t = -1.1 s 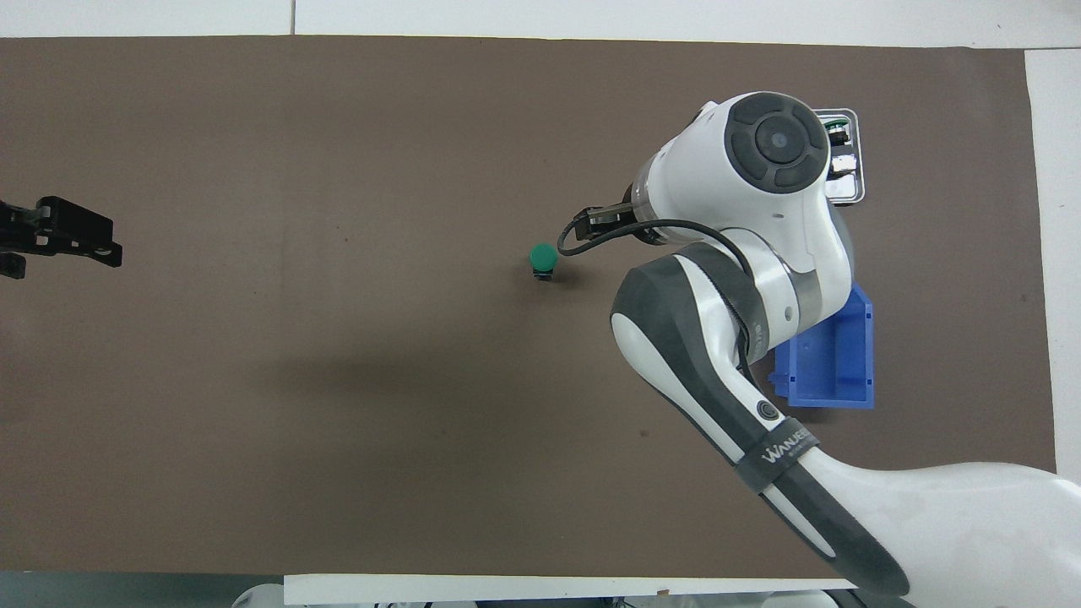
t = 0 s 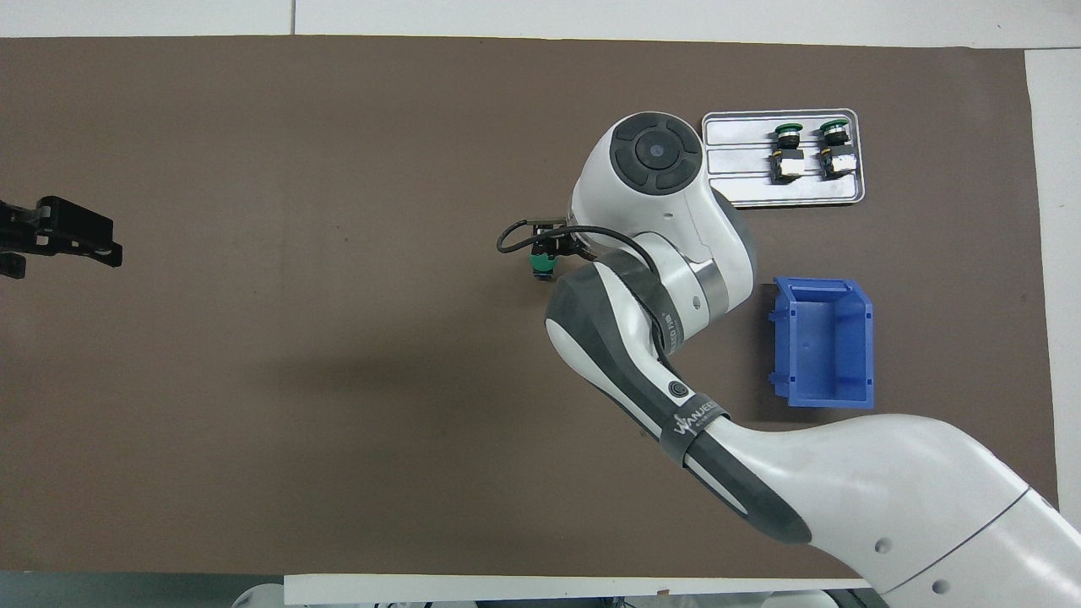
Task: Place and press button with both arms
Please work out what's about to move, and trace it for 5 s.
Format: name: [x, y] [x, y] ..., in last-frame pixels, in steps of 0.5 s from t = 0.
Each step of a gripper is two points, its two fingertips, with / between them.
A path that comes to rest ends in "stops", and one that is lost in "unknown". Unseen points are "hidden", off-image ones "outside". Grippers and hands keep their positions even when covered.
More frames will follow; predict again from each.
green push button: [542, 262] [542, 262] [542, 262] [542, 262] hidden hidden hidden hidden [812, 233] [847, 268] [857, 304]
robot's right gripper: [608, 253]/[553, 252] [583, 250]/[529, 252] [566, 248]/[514, 251] [573, 250]/[525, 253] [561, 257]/[514, 260] [555, 259]/[528, 260] [566, 258]/[540, 259] [655, 217]/[624, 215] [803, 215]/[769, 207] [868, 274]/[836, 258] [871, 310]/[841, 294]

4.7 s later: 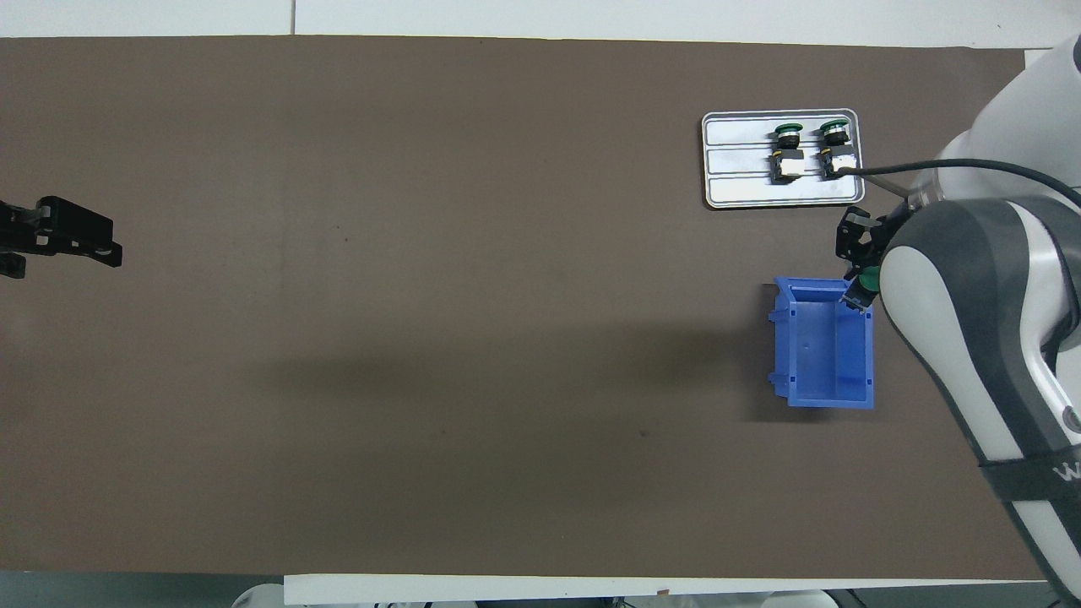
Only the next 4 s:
green push button: [865, 285] [853, 312] [843, 333] [837, 335] [832, 338] [827, 337] stops
robot's right gripper: [883, 290]/[851, 274] [861, 317]/[832, 301] [857, 339]/[828, 326] [849, 340]/[821, 328] [842, 339]/[815, 328] [837, 341]/[810, 330] [851, 346]/[799, 326] [863, 347]/[802, 326] [897, 342]/[826, 324]

